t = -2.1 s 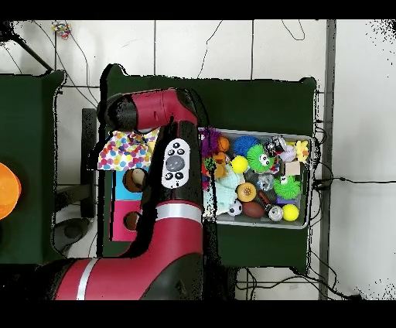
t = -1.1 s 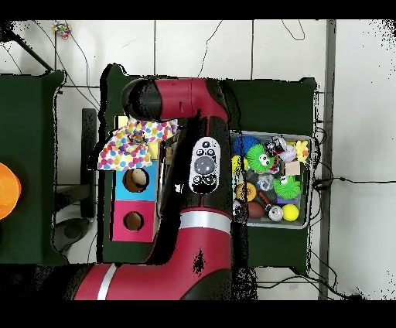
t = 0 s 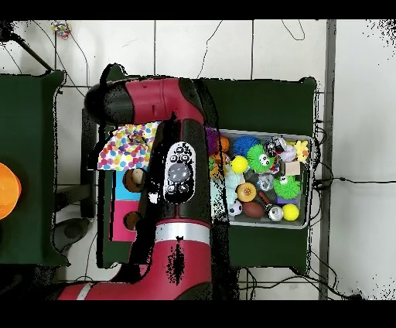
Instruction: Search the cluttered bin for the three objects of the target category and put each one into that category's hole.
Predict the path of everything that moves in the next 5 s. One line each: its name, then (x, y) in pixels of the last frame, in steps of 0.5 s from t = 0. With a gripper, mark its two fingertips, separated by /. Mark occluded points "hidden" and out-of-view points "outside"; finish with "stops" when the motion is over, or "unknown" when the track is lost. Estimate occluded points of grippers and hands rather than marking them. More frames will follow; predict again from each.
gripper: (158, 88)/(158, 88) (166, 91)/(166, 91) (164, 84)/(164, 84) (169, 82)/(169, 82) (182, 95)/(182, 95) (181, 113)/(181, 113) (174, 118)/(174, 118) (188, 109)/(188, 109) (201, 106)/(201, 106) (195, 106)/(195, 106) (194, 108)/(194, 108)

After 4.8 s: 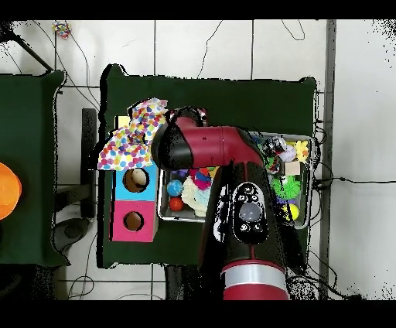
gripper: (193, 107)/(193, 107) (195, 108)/(195, 108) (197, 110)/(197, 110) (193, 116)/(193, 116) (188, 120)/(188, 120) (196, 118)/(196, 118) (199, 118)/(199, 118) (181, 125)/(181, 125) (172, 128)/(172, 128) (170, 128)/(170, 128) (173, 133)/(173, 133)

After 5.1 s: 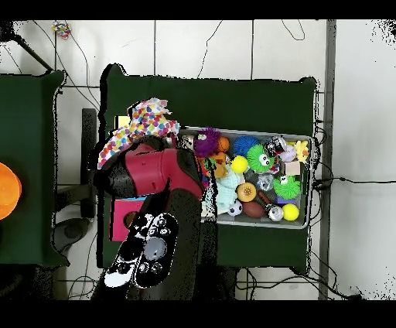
gripper: (172, 133)/(172, 133) (167, 128)/(167, 128) (162, 125)/(162, 125) (160, 123)/(160, 123) (161, 121)/(161, 121) (165, 118)/(165, 118) (158, 116)/(171, 114) (158, 115)/(170, 113) (158, 115)/(170, 113) (157, 117)/(170, 115) (158, 119)/(170, 117)

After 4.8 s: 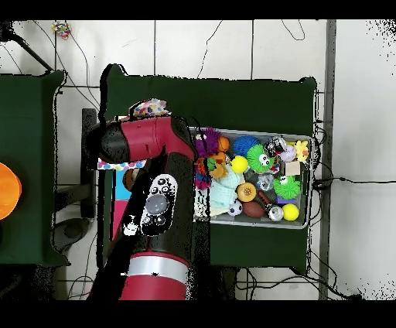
polka-dot cloth: (136, 137) (135, 135) (133, 135) (132, 136) (131, 137) (131, 140) stops
gripper: (157, 121)/(169, 119) (156, 116)/(168, 114) (153, 116)/(165, 114) (150, 119)/(162, 117) (147, 128)/(159, 126) (146, 135)/(158, 132) (147, 135)/(158, 132) (145, 136)/(157, 133) stops

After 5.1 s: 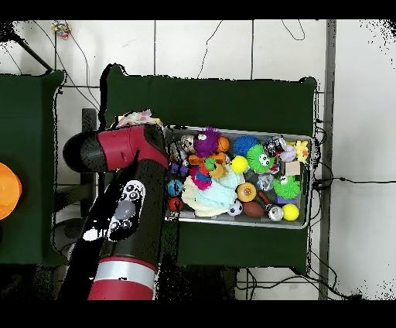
gripper: (144, 133)/(155, 130) (144, 133)/(155, 130) (143, 133)/(155, 131) (144, 133)/(155, 131) (144, 129)/(156, 126) (143, 129)/(155, 127) (143, 129)/(155, 127) (144, 129)/(144, 129) stops

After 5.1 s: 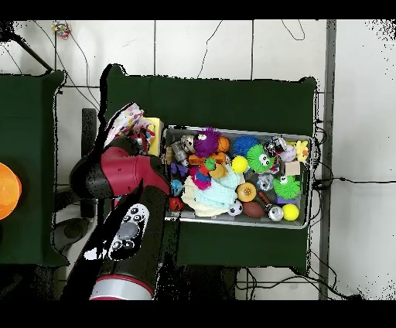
gripper: (137, 131)/(145, 130) (137, 131)/(145, 130) (139, 131)/(144, 130) (145, 136)/(145, 136) (145, 136)/(145, 136) (145, 136)/(145, 136) (145, 137)/(145, 137) (143, 139)/(143, 139) (141, 142)/(141, 142) stops

